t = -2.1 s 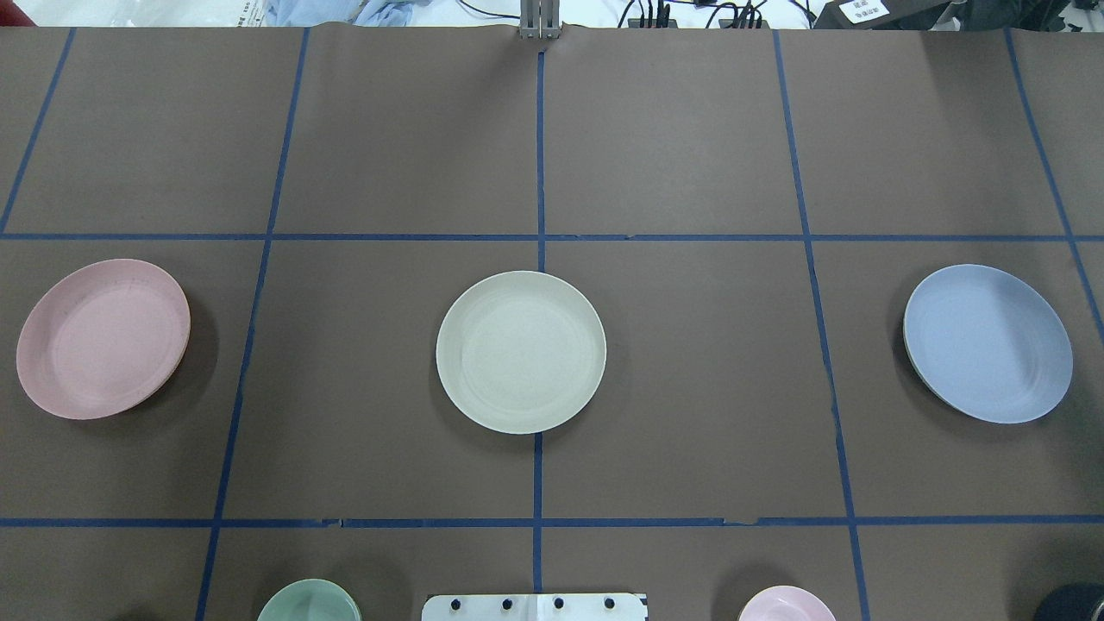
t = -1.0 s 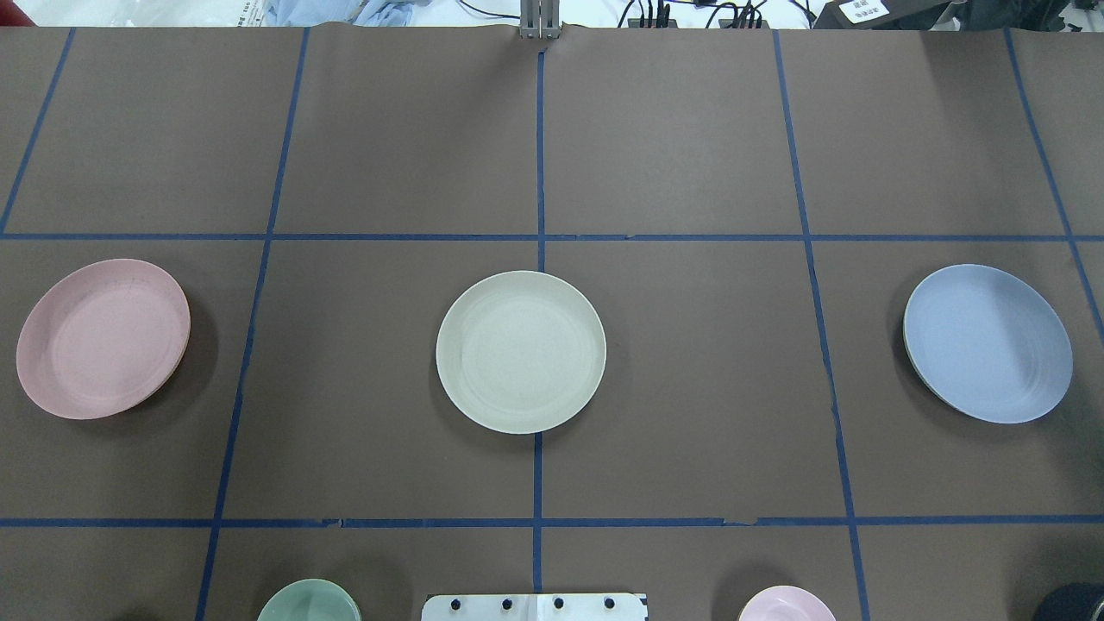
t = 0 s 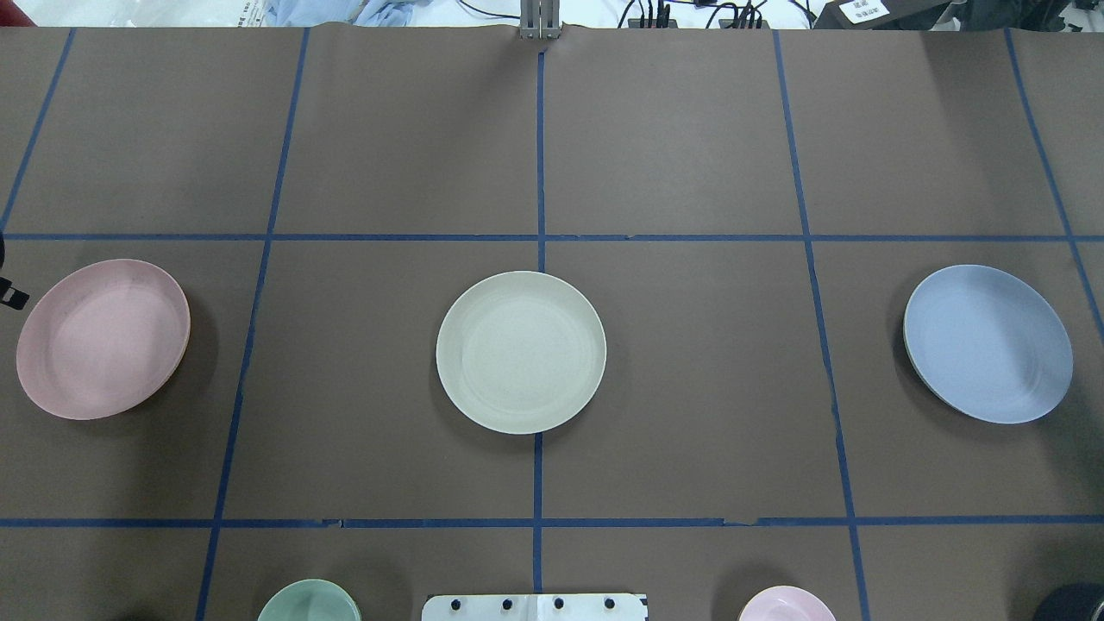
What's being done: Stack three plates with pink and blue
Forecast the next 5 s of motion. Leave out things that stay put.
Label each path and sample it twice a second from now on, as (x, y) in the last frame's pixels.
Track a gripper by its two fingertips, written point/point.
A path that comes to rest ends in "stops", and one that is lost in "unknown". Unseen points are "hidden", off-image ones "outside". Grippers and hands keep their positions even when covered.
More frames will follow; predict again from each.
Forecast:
pink plate: (104, 338) (104, 338) (109, 335) (168, 299) (286, 284) (423, 297) (460, 316) (497, 336) (521, 348) stops
blue plate: (988, 343) (988, 343) (988, 343) (988, 343) (988, 343) (988, 343) (988, 343) (988, 343) (988, 343) (988, 343) (956, 317)
robot's left gripper: outside/(24, 303) (14, 307)/(58, 319) (35, 317)/(57, 322) (83, 306)/(86, 306) (186, 266)/(188, 265) (366, 313)/(369, 312) (420, 348)/(441, 345) (392, 327)/(448, 315) (383, 300)/(439, 286) stops
robot's right gripper: outside outside outside outside outside (1100, 246)/outside (1090, 250)/outside (1053, 267)/outside (1032, 299)/(1083, 289) (1012, 305)/(1052, 298) (1015, 300)/(1019, 300)

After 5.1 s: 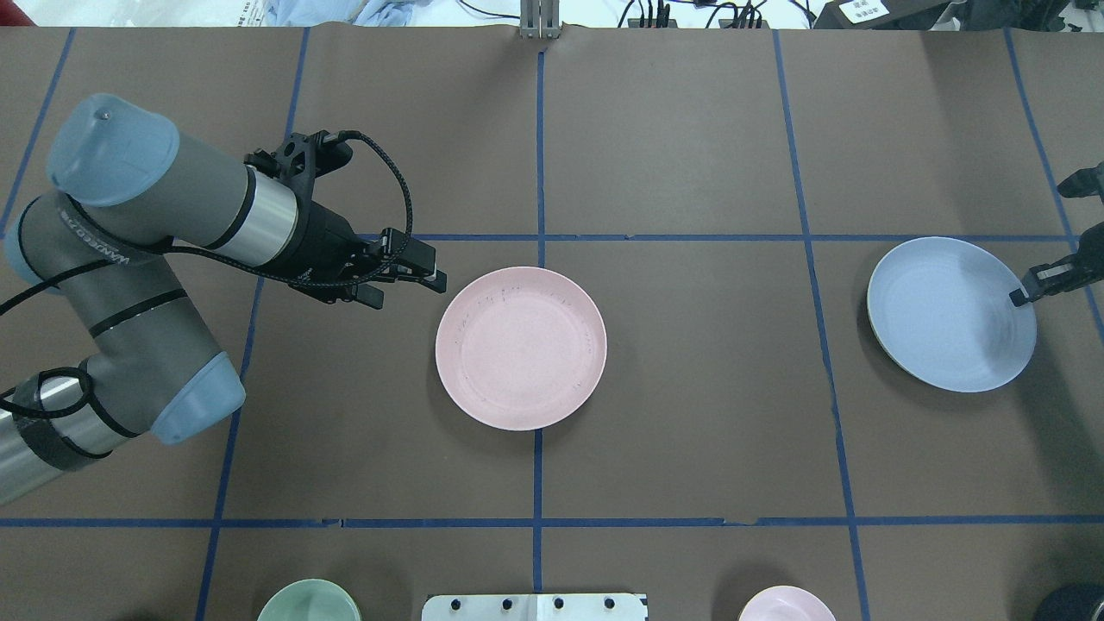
blue plate: (952, 314) (892, 299) (786, 262) (630, 275) (569, 321) (550, 330) (530, 340) (519, 345) stops
robot's left gripper: (384, 299)/(441, 284) (352, 290)/(408, 276) (235, 246)/(287, 247) (142, 211)/(193, 217) (131, 207)/(182, 213) (129, 207)/(180, 213) (104, 202)/(155, 210) outside/(25, 178) outside outside outside
robot's right gripper: (1014, 300)/(1018, 299) (986, 281)/(988, 281) (866, 262)/(868, 262) (709, 285)/(712, 286) (655, 334)/(658, 335) (610, 335)/(639, 344) (654, 294)/(712, 316) (848, 262)/(905, 271) (1056, 235)/outside outside outside

